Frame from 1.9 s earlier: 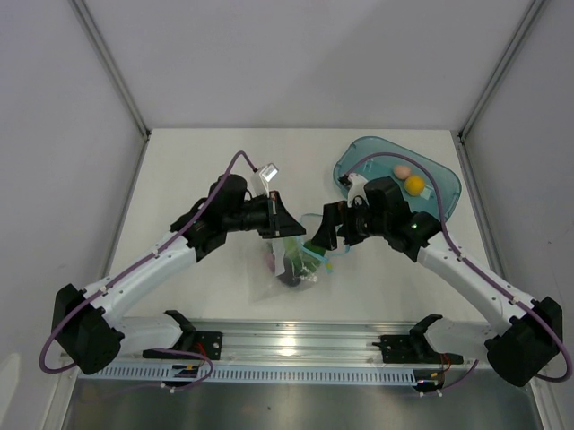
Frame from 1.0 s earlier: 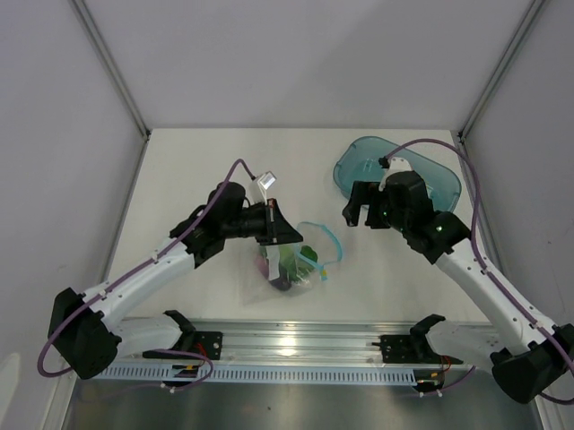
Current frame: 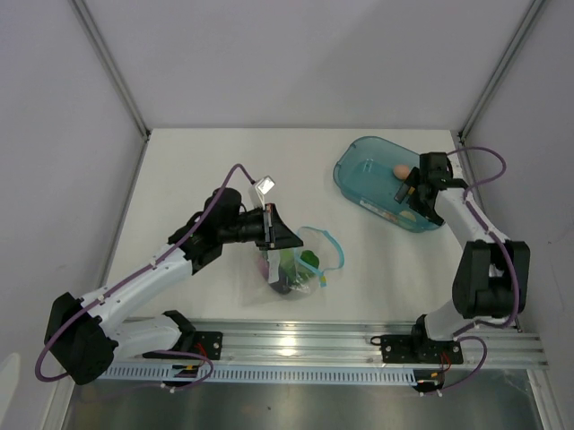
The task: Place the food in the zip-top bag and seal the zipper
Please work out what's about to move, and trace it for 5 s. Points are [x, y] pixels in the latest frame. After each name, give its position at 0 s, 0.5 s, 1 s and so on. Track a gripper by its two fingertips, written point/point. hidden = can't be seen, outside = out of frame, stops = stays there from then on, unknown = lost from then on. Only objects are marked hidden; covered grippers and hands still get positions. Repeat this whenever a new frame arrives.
cream-white egg: [408, 216] [408, 216] [408, 216] [407, 213] [408, 205] [378, 186] hidden hidden [337, 252] [337, 253] [337, 260]
robot's left gripper: [302, 242]/[302, 242] [302, 244]/[302, 244] [302, 245]/[302, 245] [301, 246]/[301, 246] [301, 246]/[301, 246] [301, 246]/[301, 246] [304, 239]/[304, 239] [309, 236]/[309, 236] stops
robot's right gripper: [403, 202]/[430, 218] [403, 200]/[427, 214] [395, 214]/[417, 227] [397, 218]/[413, 226] [400, 203]/[417, 212] [372, 178]/[390, 184] [330, 215]/[347, 215] [318, 231]/[334, 229] [311, 233]/[334, 229] [316, 226]/[342, 224] [343, 231]/[366, 237]

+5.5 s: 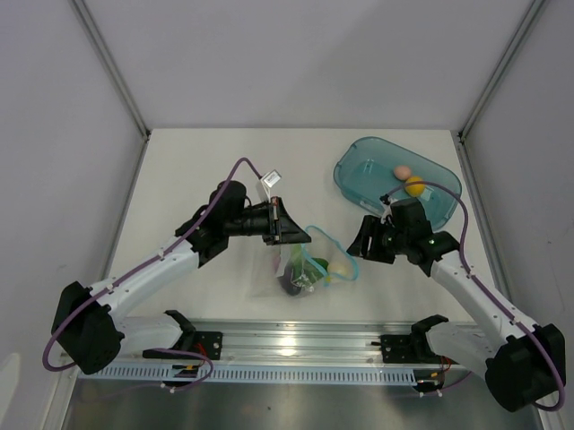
clear zip-top bag with blue zipper: [305, 264] [305, 264] [303, 262] [319, 243] [322, 249] stops
cream-white egg: [337, 270] [337, 262] [335, 259] [322, 235] [316, 247] [314, 250] [313, 251] hidden hidden hidden [311, 254]
round yellow-orange fruit: [414, 185] [414, 185] [414, 185] hidden [414, 185] hidden [414, 185] [414, 186] [414, 187] [412, 186] [399, 174]
dark green pepper: [317, 269] [317, 266] [316, 265] [319, 249] [332, 263] [329, 263] stops
robot's left gripper: [310, 238]/[310, 238] [310, 238]/[310, 238] [310, 238]/[310, 238] [307, 239]/[307, 239] [299, 244]/[299, 244] stops
robot's right gripper: [347, 252]/[363, 256] [356, 252]/[373, 256] [349, 259]/[358, 261] [340, 229]/[340, 229] [323, 235]/[323, 235] [325, 189]/[354, 188] [378, 159]/[408, 167] [405, 175]/[433, 184] [408, 181]/[434, 190] [407, 181]/[422, 186] [399, 166]/[416, 172]

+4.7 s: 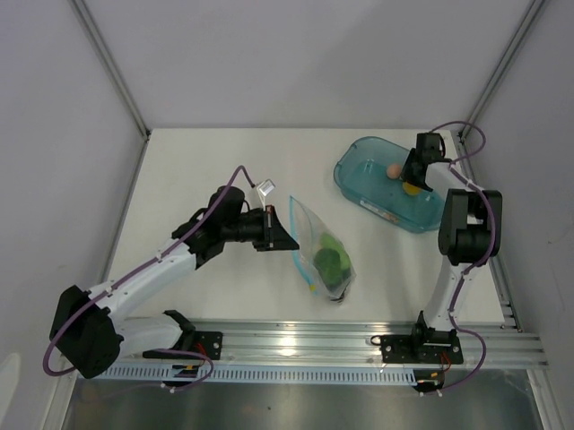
clear zip-top bag with blue zipper: [321, 251] [319, 251] [313, 250] [306, 250] [301, 250] stops
round yellow-orange fruit: [412, 185] [385, 178] [350, 201] [325, 222] [309, 231] [306, 233] stops
dark green pepper: [326, 262] [325, 262] [320, 264] [307, 268] [300, 270] [299, 274] stops
robot's left gripper: [298, 246]/[298, 246] [297, 245]/[297, 245] [296, 241]/[296, 241] [297, 234]/[297, 234] [297, 236]/[297, 236] [291, 240]/[291, 240] stops
robot's right gripper: [407, 180]/[422, 186] [375, 165]/[393, 169] [348, 193]/[364, 188] [311, 230]/[323, 218] [299, 233]/[312, 222] [291, 237]/[304, 227] [283, 245]/[304, 228] [283, 237]/[305, 219] [285, 232]/[308, 216] [313, 206]/[341, 200] [310, 214]/[327, 205]

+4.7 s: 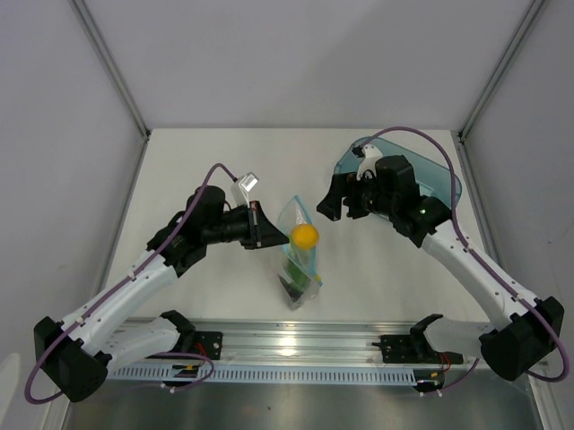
clear zip-top bag with blue zipper: [299, 254] [299, 254] [299, 254] [300, 254] [300, 248] [300, 240] [300, 242] [298, 244] [296, 244] [298, 244] [302, 245]
round yellow-orange fruit: [305, 236] [305, 236] [305, 236] [305, 235] [302, 230] [297, 234] [291, 250] [286, 247] [283, 240] [284, 238] [288, 239]
dark green pepper: [299, 277] [299, 277] [299, 277] [300, 276] [301, 267] [303, 256] [305, 255] [303, 255] [302, 256] [302, 255] [307, 255]
robot's right gripper: [317, 208]/[341, 202] [310, 213]/[325, 204] [305, 215]/[317, 208] [304, 214]/[314, 207] [304, 212]/[304, 212] [288, 200]/[288, 200] [304, 201]/[304, 201] [294, 197]/[323, 184] [348, 133]/[382, 136] [386, 160]/[414, 167] [389, 168]/[414, 175]

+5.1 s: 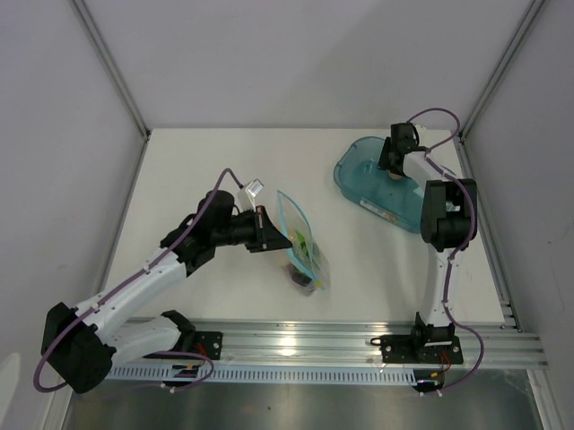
clear zip-top bag with blue zipper: [302, 245] [304, 245] [302, 246] [299, 247] [296, 247] [295, 246] [296, 246] [297, 245] [297, 243] [298, 243] [296, 255]
round yellow-orange fruit: [289, 239] [290, 238] [288, 238] [285, 237] [284, 236] hidden hidden [287, 239] [285, 242] [282, 246] [281, 253]
pinkish-brown egg: [395, 171] [392, 170] [387, 175] [347, 192] [311, 221] [289, 230] [284, 234] [290, 239] [289, 246] [287, 253] [288, 261]
dark green pepper: [308, 255] [310, 255] [309, 256] [308, 256] [307, 256] [306, 256] [305, 256] [304, 255] [304, 254] [305, 256] [310, 278]
robot's left gripper: [291, 244]/[291, 244] [293, 246]/[293, 246] [288, 247]/[288, 247] [282, 250]/[282, 250] [282, 249]/[282, 249] [282, 247]/[282, 247] [284, 246]/[284, 246] [287, 246]/[287, 246] [290, 239]/[290, 239] [293, 239]/[293, 239] [268, 232]/[285, 233]
robot's right gripper: [388, 168]/[413, 176] [385, 169]/[401, 174] [386, 174]/[398, 178] [335, 193]/[349, 192] [308, 231]/[320, 224] [282, 245]/[295, 235] [275, 233]/[295, 221] [275, 235]/[307, 216] [308, 275]/[332, 251] [311, 277]/[318, 270] [320, 257]/[321, 257]

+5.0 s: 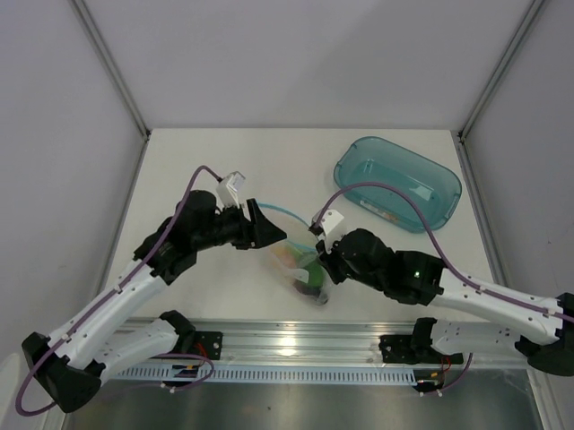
clear zip-top bag with blue zipper: [296, 254] [300, 266] [308, 292] [313, 303] [314, 306] [313, 306] [307, 303] [295, 298] [289, 297] stops
cream-white egg: hidden [293, 294] [303, 320] [305, 328] [302, 328] [300, 328] [300, 328] hidden hidden hidden hidden
round yellow-orange fruit: [281, 252] [281, 266] [286, 296] [291, 305] [292, 305] [292, 304] [288, 304] [277, 303] [270, 304] stops
pinkish-brown egg: [288, 260] [290, 273] [296, 301] [299, 309] [298, 308] [298, 306] [296, 308] [291, 305] [287, 306] stops
dark green pepper: [309, 277] [316, 286] [326, 309] [330, 318] [327, 322] [324, 323] [324, 320] [317, 309] [313, 303] stops
robot's left gripper: [271, 235]/[286, 235] [270, 217]/[284, 239] [302, 240]/[297, 281] [322, 259]/[313, 297] [325, 262]/[317, 298] [328, 263]/[318, 298] [328, 274]/[324, 295] [321, 282]/[321, 282] [312, 283]/[312, 283] [311, 284]/[311, 284] [307, 279]/[307, 279]
robot's right gripper: [318, 258]/[318, 258] [323, 259]/[323, 259] [321, 288]/[321, 288] [321, 295]/[321, 294] [323, 296]/[323, 295] [321, 299]/[321, 299] [322, 298]/[322, 297] [328, 290]/[329, 287] [322, 290]/[340, 264] [322, 289]/[327, 276] [322, 291]/[326, 280]

